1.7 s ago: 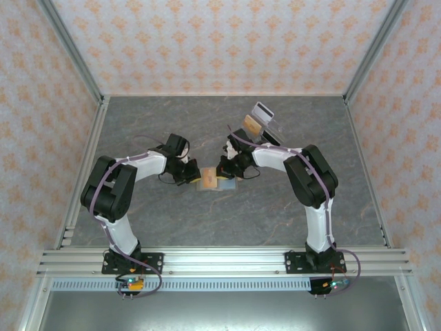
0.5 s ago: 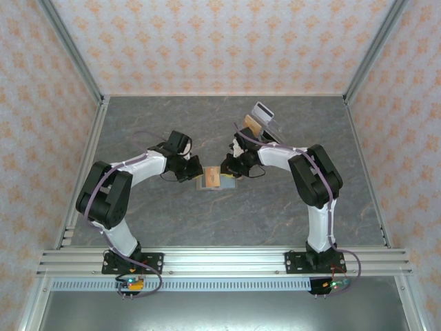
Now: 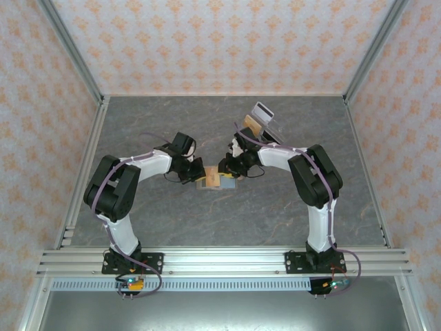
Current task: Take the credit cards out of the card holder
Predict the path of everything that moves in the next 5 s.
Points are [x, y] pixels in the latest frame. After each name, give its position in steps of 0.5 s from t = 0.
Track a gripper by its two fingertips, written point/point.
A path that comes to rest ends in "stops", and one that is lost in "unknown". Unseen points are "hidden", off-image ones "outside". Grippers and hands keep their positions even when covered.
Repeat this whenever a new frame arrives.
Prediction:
orange credit card: [212, 177] [213, 177] [213, 177] [221, 168] [221, 156] [218, 145] [221, 137] [224, 134] [232, 131] [246, 127] [253, 126]
robot's left gripper: [204, 177]/[204, 177] [204, 177]/[204, 177] [203, 177]/[204, 177] [199, 177]/[209, 171] [205, 155]/[217, 145] [214, 140]/[218, 136] [218, 130]/[218, 130] [215, 130]/[216, 128] [180, 158]/[195, 145] [167, 161]/[188, 150] [167, 163]/[188, 153]
robot's right gripper: [219, 173]/[222, 174] [217, 174]/[221, 175] [218, 174]/[218, 174] [228, 167]/[228, 167] [228, 152]/[228, 152] [225, 143]/[225, 143] [224, 134]/[226, 137] [225, 133]/[225, 133] [241, 121]/[241, 121] [250, 118]/[250, 118] [253, 120]/[253, 120]

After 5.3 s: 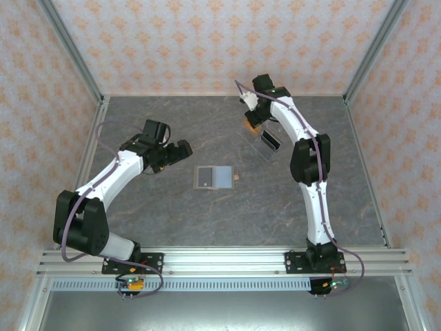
robot's left gripper: [167, 163]/[188, 153] [168, 164]/[189, 153] [166, 164]/[187, 153] [167, 169]/[188, 158] [170, 173]/[189, 162] [187, 178]/[197, 172] [195, 181]/[200, 178] [197, 181]/[202, 178] [201, 180]/[205, 177] [203, 177]/[203, 176] [202, 177]/[211, 172]
robot's right gripper: [252, 121]/[252, 121] [250, 123]/[256, 119] [234, 137]/[247, 136] [208, 173]/[219, 172] [210, 175]/[220, 174] [213, 175]/[220, 174] [213, 175]/[219, 174] [213, 175]/[219, 174] [213, 175]/[219, 174] [214, 176]/[223, 175] [224, 168]/[235, 169]

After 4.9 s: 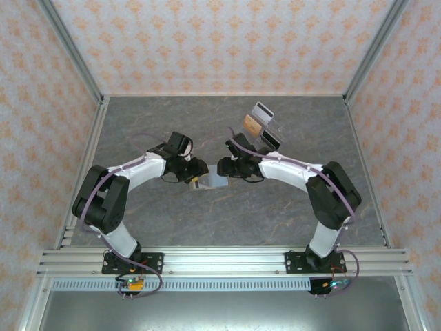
black credit card: [204, 177] [212, 175] [213, 175] [215, 175] [216, 175] [216, 175] [216, 174] [216, 173] [212, 174] [209, 170] [206, 163]
robot's left gripper: [200, 178]/[207, 174] [211, 168]/[221, 160] [207, 168]/[214, 161] [205, 173]/[209, 169] [206, 175]/[210, 172] [207, 177]/[210, 174] [209, 176]/[212, 175] [209, 173]/[210, 172] [206, 174]/[207, 174] [199, 173]/[199, 173] [192, 169]/[192, 169]
robot's right gripper: [221, 170]/[232, 171] [229, 163]/[240, 165] [223, 165]/[230, 166] [219, 173]/[225, 173] [221, 175]/[225, 175] [221, 175]/[223, 175] [221, 175]/[224, 175] [221, 174]/[224, 174] [222, 174]/[224, 174] [221, 174]/[224, 174] [210, 163]/[223, 164]

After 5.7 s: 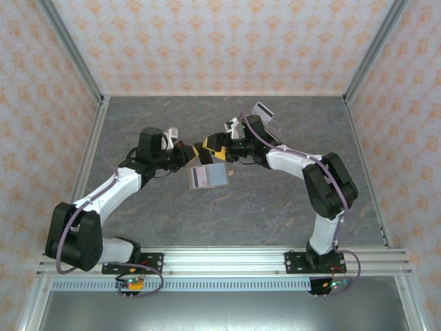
black credit card: [203, 153] [205, 152] [225, 147] [249, 142] [266, 140] [270, 141] stops
robot's left gripper: [197, 154]/[197, 154] [199, 153]/[199, 153] [185, 161]/[195, 154] [160, 166]/[182, 158] [159, 167]/[182, 159] [160, 168]/[182, 160] [162, 170]/[184, 161] stops
robot's right gripper: [204, 146]/[212, 153] [203, 147]/[207, 151] [215, 149]/[215, 149] [247, 136]/[247, 136] [263, 137]/[263, 137] [266, 136]/[266, 136] [267, 135]/[268, 134] [266, 135]/[270, 132] [248, 130]/[261, 126] [210, 169]/[219, 168] [205, 172]/[214, 172]

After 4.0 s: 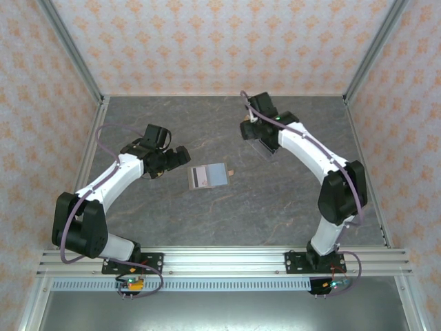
pale pink card with black stripe: [200, 177] [200, 177] [200, 177] [204, 176] [208, 176] stops
robot's left gripper: [164, 169]/[185, 159] [164, 171]/[185, 161] [163, 171]/[185, 161] [170, 174]/[190, 163] [193, 177]/[200, 174] [200, 174]/[203, 173] stops
robot's right gripper: [247, 130]/[260, 127] [209, 170]/[219, 169] [205, 172]/[214, 172] [216, 173]/[224, 174] [213, 168]/[217, 169] [213, 170]/[216, 171] stops

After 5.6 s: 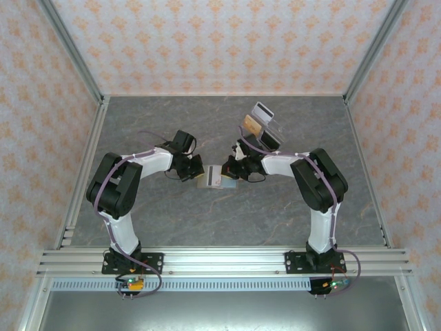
pale pink card with black stripe: [214, 176] [214, 177] [214, 176] [214, 176] [220, 176] [221, 175] [220, 175] [227, 165] [244, 141] [256, 124] [262, 114]
robot's left gripper: [201, 174]/[201, 174] [204, 172]/[204, 172] [206, 176]/[206, 176] [206, 175]/[206, 175] [205, 175]/[205, 175] [208, 171]/[210, 170] [210, 175]/[210, 175] [210, 175]/[210, 175] [197, 165]/[204, 162] [172, 167]/[191, 158] [166, 166]/[188, 157]
robot's right gripper: [221, 174]/[221, 174] [221, 174]/[221, 174] [219, 174]/[221, 174] [220, 173]/[220, 173] [228, 173]/[228, 173] [228, 173]/[228, 173] [224, 170]/[226, 171] [223, 170]/[223, 170] [241, 142]/[241, 142] [262, 106]/[262, 106] [267, 105]/[267, 105]

